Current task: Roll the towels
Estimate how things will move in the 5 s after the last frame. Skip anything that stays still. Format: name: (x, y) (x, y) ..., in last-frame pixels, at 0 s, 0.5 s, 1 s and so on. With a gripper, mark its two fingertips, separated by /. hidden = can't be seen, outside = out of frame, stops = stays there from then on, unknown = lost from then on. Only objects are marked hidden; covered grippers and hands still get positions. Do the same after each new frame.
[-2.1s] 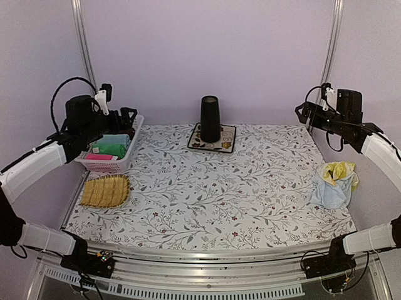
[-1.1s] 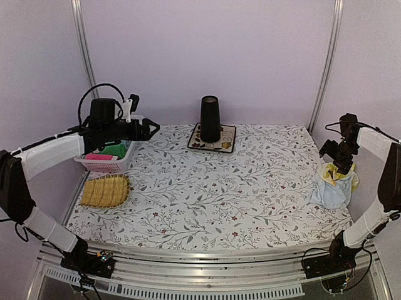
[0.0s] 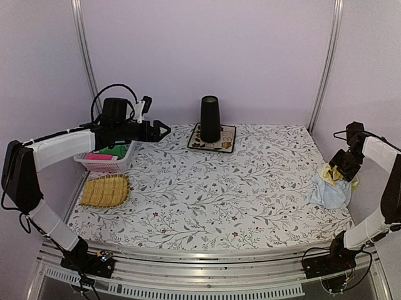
yellow-green crocodile towel: (338, 175) (338, 171) (338, 166) (331, 124) (289, 106) (248, 120) (255, 169) (260, 184) (262, 185) stops
robot's left gripper: (154, 130)/(170, 130) (155, 128)/(171, 128) (159, 127)/(175, 128) (163, 120)/(178, 121) (163, 114)/(179, 115) (162, 105)/(178, 108) (181, 127)/(194, 135) (210, 160)/(216, 177) (208, 184)/(207, 205) (215, 192)/(212, 211) (217, 194)/(215, 207)
robot's right gripper: (333, 167)/(343, 177) (334, 171)/(339, 176) (345, 140)/(346, 141) (337, 66)/(337, 67) (296, 46)/(296, 46) (272, 54)/(272, 54) (278, 134)/(278, 134) (290, 146)/(290, 146) (291, 150)/(291, 150) (294, 150)/(295, 150) (294, 149)/(295, 149)

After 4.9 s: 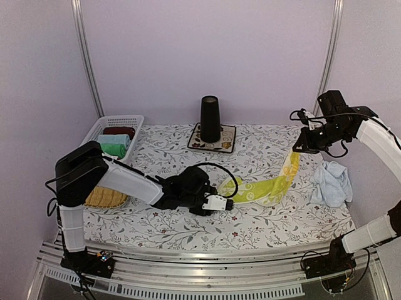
yellow-green crocodile towel: (263, 186) (263, 186) (246, 176) (230, 167) (224, 160) (217, 163) (216, 184) (217, 180) (217, 178) (217, 178) (219, 185)
robot's left gripper: (217, 194)/(215, 208) (218, 198)/(217, 203) (216, 193)/(216, 194) (182, 133)/(183, 134) (163, 127)/(163, 128) (148, 134)/(148, 134) (157, 159)/(157, 160) (161, 158)/(161, 158) (158, 160)/(158, 160) (154, 152)/(154, 152) (157, 168)/(157, 169)
robot's right gripper: (294, 149)/(295, 149) (293, 148)/(294, 148) (291, 146)/(292, 146) (284, 140)/(285, 140) (285, 142)/(285, 142) (295, 139)/(296, 138) (279, 159)/(279, 158) (275, 161)/(276, 161) (268, 152)/(269, 151) (275, 160)/(275, 160) (280, 170)/(280, 170)

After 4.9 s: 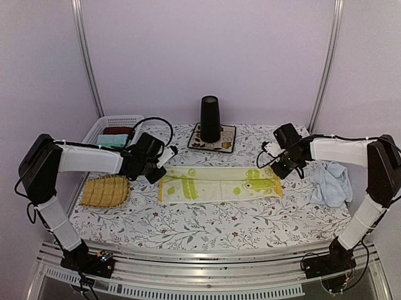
robot's left gripper: (157, 168)/(157, 168) (158, 176)/(158, 176) (161, 185)/(161, 185) (156, 185)/(164, 197) (154, 162)/(168, 176) (172, 162)/(177, 165) (179, 173)/(179, 173) (176, 177)/(176, 177) (165, 164)/(174, 169) (165, 174)/(169, 176) (168, 188)/(170, 188)
robot's right gripper: (279, 169)/(280, 169) (283, 178)/(283, 177) (286, 181)/(287, 180) (282, 187)/(294, 176) (282, 169)/(297, 164) (271, 173)/(276, 173) (272, 176)/(274, 177) (275, 181)/(276, 182) (272, 171)/(280, 171) (277, 183)/(281, 183) (278, 191)/(282, 192)

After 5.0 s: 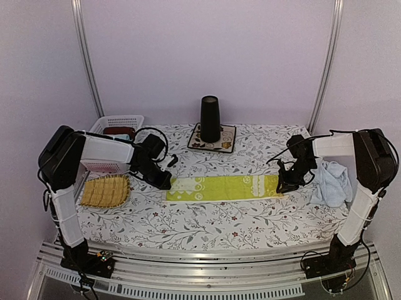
yellow-green crocodile towel: (225, 188) (226, 187) (212, 185) stops
robot's left gripper: (168, 188)/(170, 188) (169, 185)/(169, 185) (155, 178)/(163, 182) (171, 164)/(186, 172) (206, 166)/(218, 176) (225, 181)/(234, 192) (244, 186)/(249, 202) (249, 187)/(253, 204) (254, 191)/(256, 201) (255, 198)/(255, 198) (255, 198)/(255, 198)
robot's right gripper: (278, 191)/(282, 192) (274, 179)/(284, 180) (277, 186)/(288, 190) (270, 191)/(280, 198) (267, 190)/(276, 198) (264, 188)/(271, 194) (266, 191)/(270, 195) (264, 187)/(268, 190) (265, 187)/(269, 191) (265, 187)/(269, 191) (266, 188)/(272, 193)

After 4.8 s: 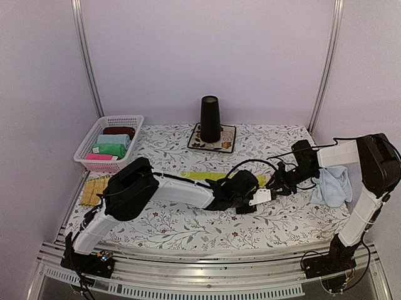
robot's left gripper: (255, 198)/(255, 198) (255, 198)/(255, 198) (255, 198)/(255, 198) (255, 198)/(255, 198) (255, 193)/(257, 202) (256, 192)/(259, 204) (255, 189)/(257, 200) (255, 190)/(257, 197) (256, 195)/(256, 195) stops

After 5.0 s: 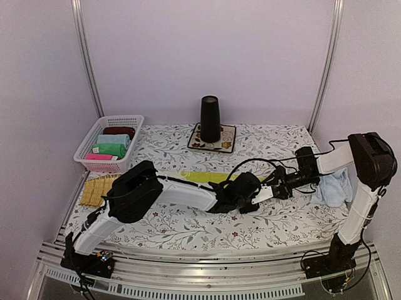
yellow-green crocodile towel: (211, 184) (211, 184) (211, 184) (219, 184) (236, 182) (238, 180) (230, 179) (223, 178) (219, 178) stops
robot's left gripper: (256, 195)/(256, 196) (256, 195)/(257, 196) (256, 196)/(257, 196) (252, 187)/(257, 211) (221, 160)/(234, 179) (176, 158)/(193, 171) (166, 158)/(184, 168) (163, 164)/(181, 174) stops
robot's right gripper: (262, 184)/(267, 194) (262, 185)/(265, 192) (261, 186)/(263, 190) (268, 186)/(268, 187) (287, 177)/(287, 178) (293, 163)/(293, 164) (251, 161)/(251, 161) (226, 164)/(226, 165) (212, 164)/(212, 165) (209, 166)/(209, 167) (205, 170)/(206, 171)

